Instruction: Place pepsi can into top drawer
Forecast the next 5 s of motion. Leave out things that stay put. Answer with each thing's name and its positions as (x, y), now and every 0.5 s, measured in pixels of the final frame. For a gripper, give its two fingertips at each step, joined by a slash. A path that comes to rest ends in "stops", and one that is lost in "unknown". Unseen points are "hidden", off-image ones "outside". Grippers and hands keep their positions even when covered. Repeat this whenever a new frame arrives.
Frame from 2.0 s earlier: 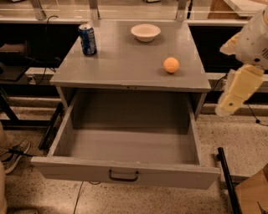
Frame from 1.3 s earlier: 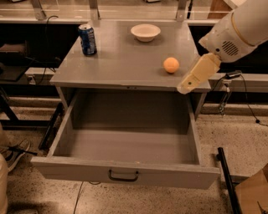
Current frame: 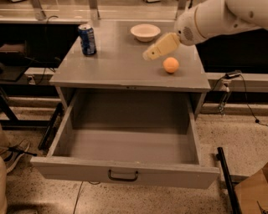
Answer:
blue pepsi can: (88, 40) (88, 40) (88, 40) (88, 40) (88, 40) (88, 40) (88, 40) (88, 40) (84, 41) (85, 42) (98, 43)
robot gripper: (145, 57)/(176, 24) (127, 48)/(157, 20) (120, 49)/(148, 22) (98, 50)/(123, 25) (80, 49)/(103, 25) (71, 43)/(94, 23) (64, 41)/(87, 22) (62, 39)/(83, 22) (64, 37)/(80, 25) (72, 37)/(82, 29) (85, 38)/(93, 31)

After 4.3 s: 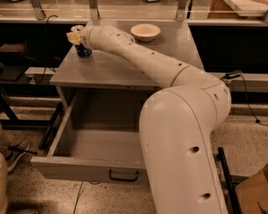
blue pepsi can: (81, 41) (94, 43) (102, 49) (106, 59) (108, 75) (110, 90) (111, 95) (108, 110) (106, 122) (104, 127) (103, 128)
robot gripper: (67, 36)/(78, 28) (81, 38)/(89, 30) (88, 43)/(96, 35) (92, 54)/(100, 45) (94, 71)/(103, 60) (96, 88)/(105, 76) (97, 94)/(106, 81) (95, 109)/(105, 96) (94, 122)/(104, 109) (93, 127)/(103, 114) (92, 128)/(102, 115)

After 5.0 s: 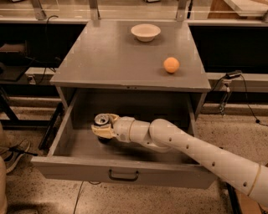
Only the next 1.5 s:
robot gripper: (92, 128)/(102, 115) (90, 132)/(103, 116) (89, 140)/(110, 110) (107, 132)/(130, 99)

